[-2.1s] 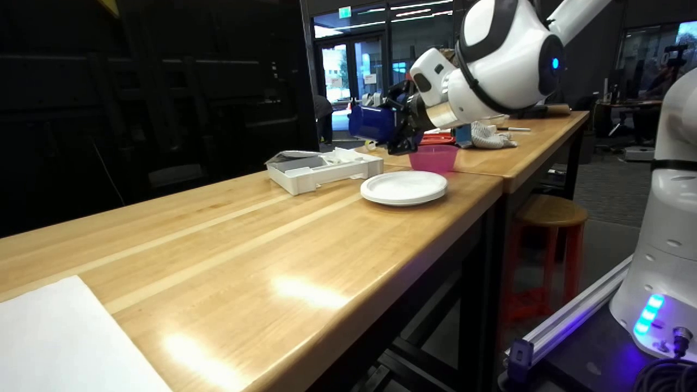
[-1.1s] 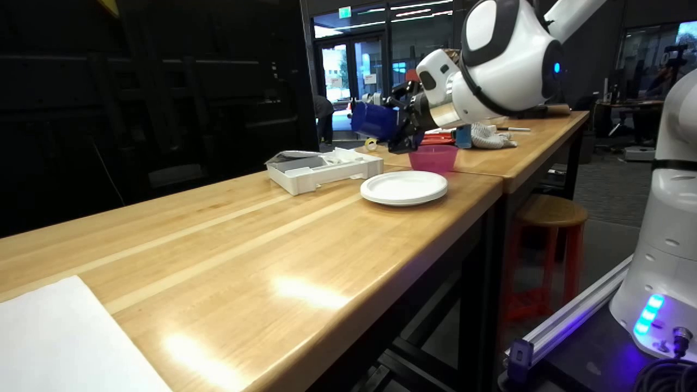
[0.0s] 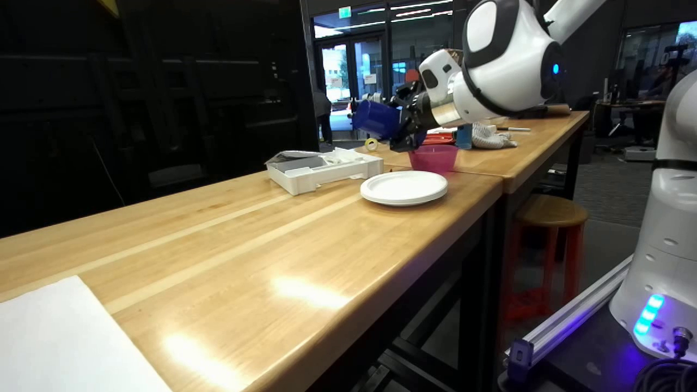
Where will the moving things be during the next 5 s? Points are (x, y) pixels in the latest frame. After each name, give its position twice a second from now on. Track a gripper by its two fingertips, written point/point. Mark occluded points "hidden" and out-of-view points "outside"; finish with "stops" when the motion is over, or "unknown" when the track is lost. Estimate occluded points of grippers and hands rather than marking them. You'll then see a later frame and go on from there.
blue plastic cup: (384, 121) (384, 121) (383, 120) (388, 118) (392, 116) (395, 115) (394, 121) (393, 126) (393, 125) (396, 125) (400, 124)
gripper: (382, 111)/(379, 141) (382, 110)/(379, 140) (380, 110)/(376, 140) (385, 108)/(381, 138) (391, 105)/(389, 135) (388, 101)/(391, 133) (384, 108)/(396, 139) (378, 115)/(396, 143) (374, 116)/(398, 139) (375, 125)/(402, 139) (377, 129)/(404, 141)

